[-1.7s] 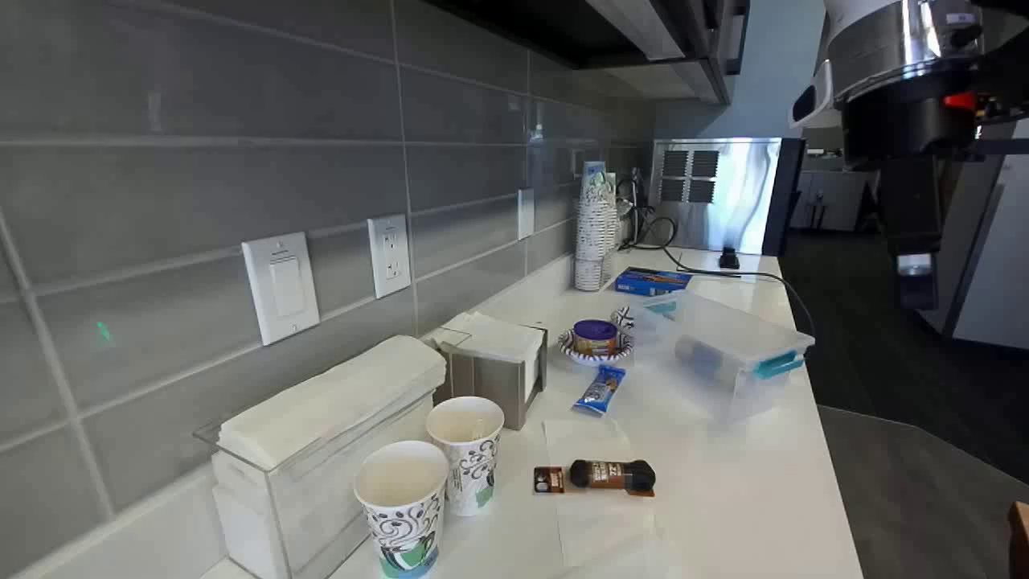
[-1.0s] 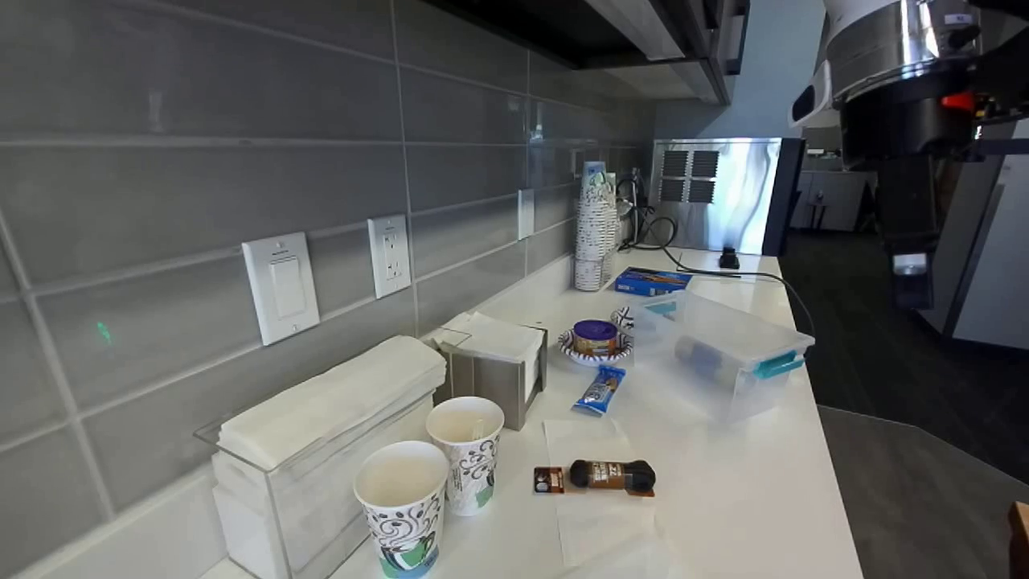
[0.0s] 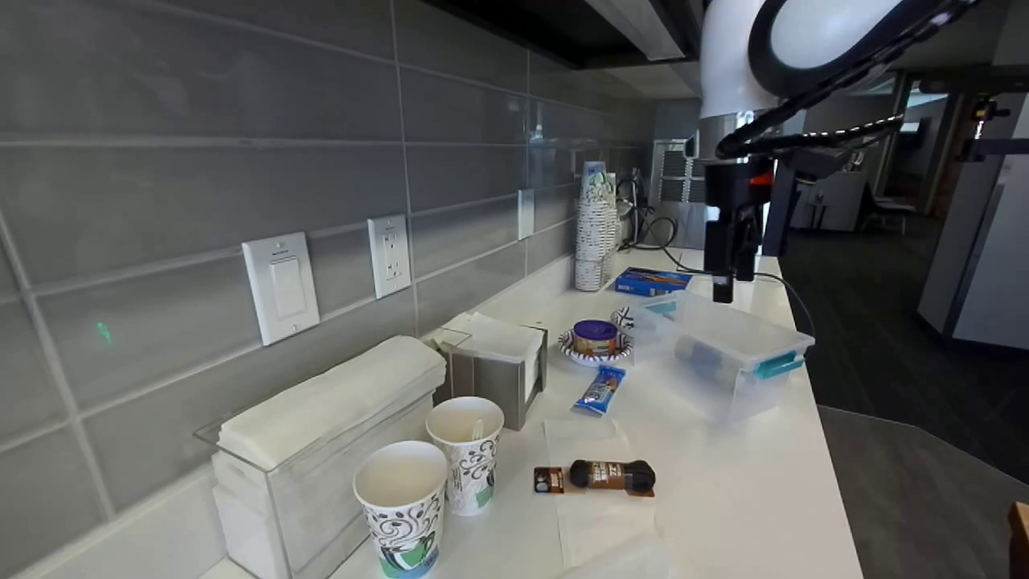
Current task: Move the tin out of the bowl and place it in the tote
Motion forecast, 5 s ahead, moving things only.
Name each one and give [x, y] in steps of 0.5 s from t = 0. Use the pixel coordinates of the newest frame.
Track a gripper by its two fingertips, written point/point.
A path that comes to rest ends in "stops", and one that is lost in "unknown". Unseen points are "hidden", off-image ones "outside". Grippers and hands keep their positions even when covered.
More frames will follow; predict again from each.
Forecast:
gripper: [744, 281]/[724, 301] [694, 284]/[681, 302] [691, 283]/[678, 301] [685, 282]/[672, 300] [652, 282]/[644, 300] [618, 278]/[613, 298] [601, 295]/[593, 314] [596, 307]/[587, 325] [600, 313]/[591, 331] stops

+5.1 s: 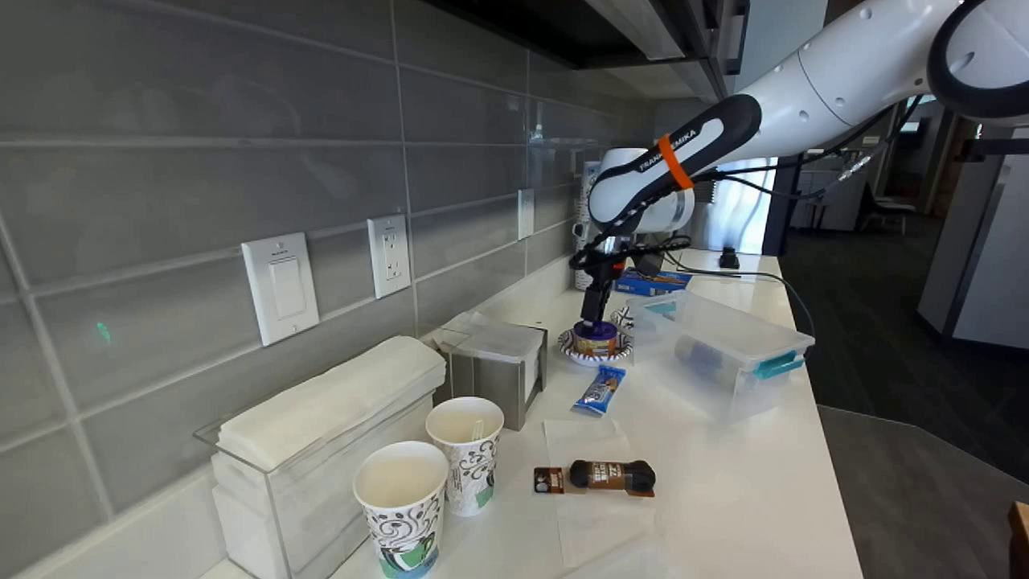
orange tin with purple lid: [595, 339] [595, 339] [595, 339] [595, 338] [597, 338] [604, 340] [611, 341] [612, 340] [610, 333] [602, 321] [593, 308]
gripper: [597, 320]/[589, 336] [596, 319]/[588, 336] [590, 317]/[584, 335] [587, 322]/[583, 341] [587, 324]/[585, 344] [599, 331]/[597, 349] [606, 332]/[603, 350] [608, 331]/[605, 350] [606, 323]/[602, 342] [601, 313]/[597, 332] [596, 307]/[591, 325]

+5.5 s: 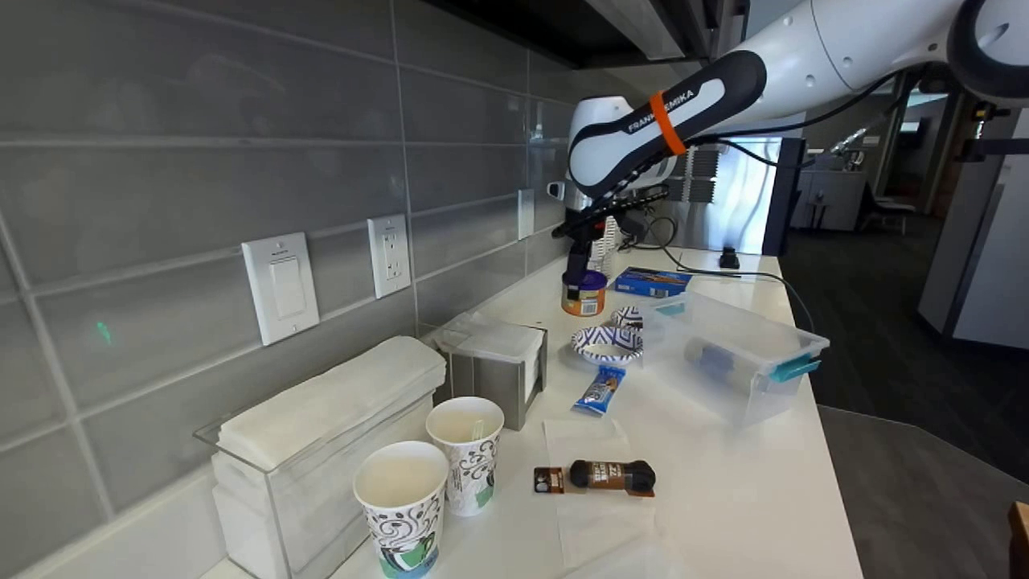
orange tin with purple lid: [584, 293] [587, 282] [621, 272] [672, 261] [708, 279] [715, 298] [707, 317] [703, 327] [700, 330] [698, 333] [694, 338]
gripper: [580, 281]/[575, 299] [584, 269]/[575, 288] [619, 260]/[605, 277] [675, 249]/[652, 264] [713, 264]/[688, 278] [722, 286]/[696, 301] [712, 302]/[687, 318] [707, 314]/[684, 328] [702, 318]/[680, 332] stops

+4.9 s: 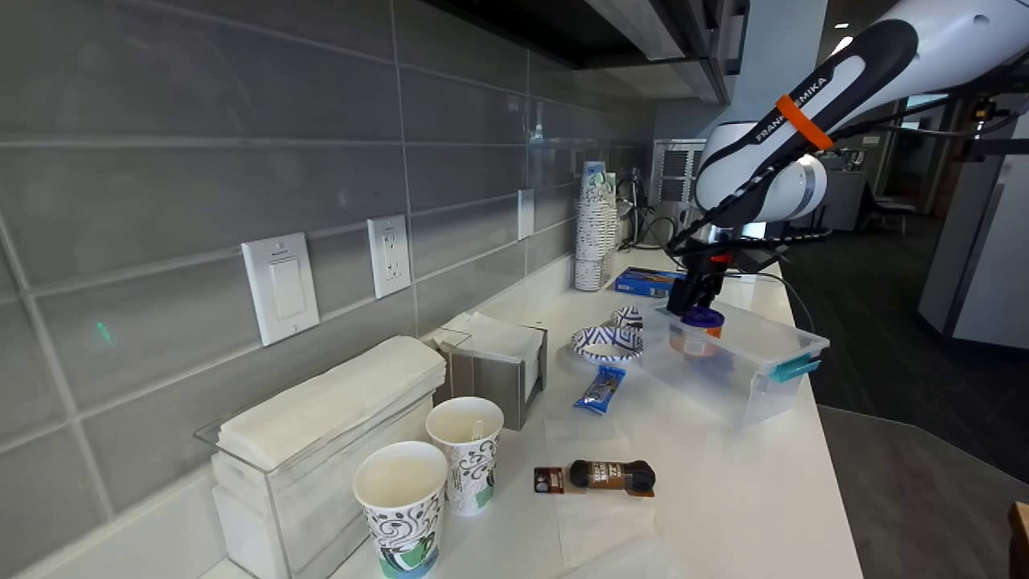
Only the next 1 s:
orange tin with purple lid: [696, 335] [689, 348] [683, 360]
gripper: [699, 317]/[678, 332] [698, 316]/[677, 330] [701, 292]/[680, 306]

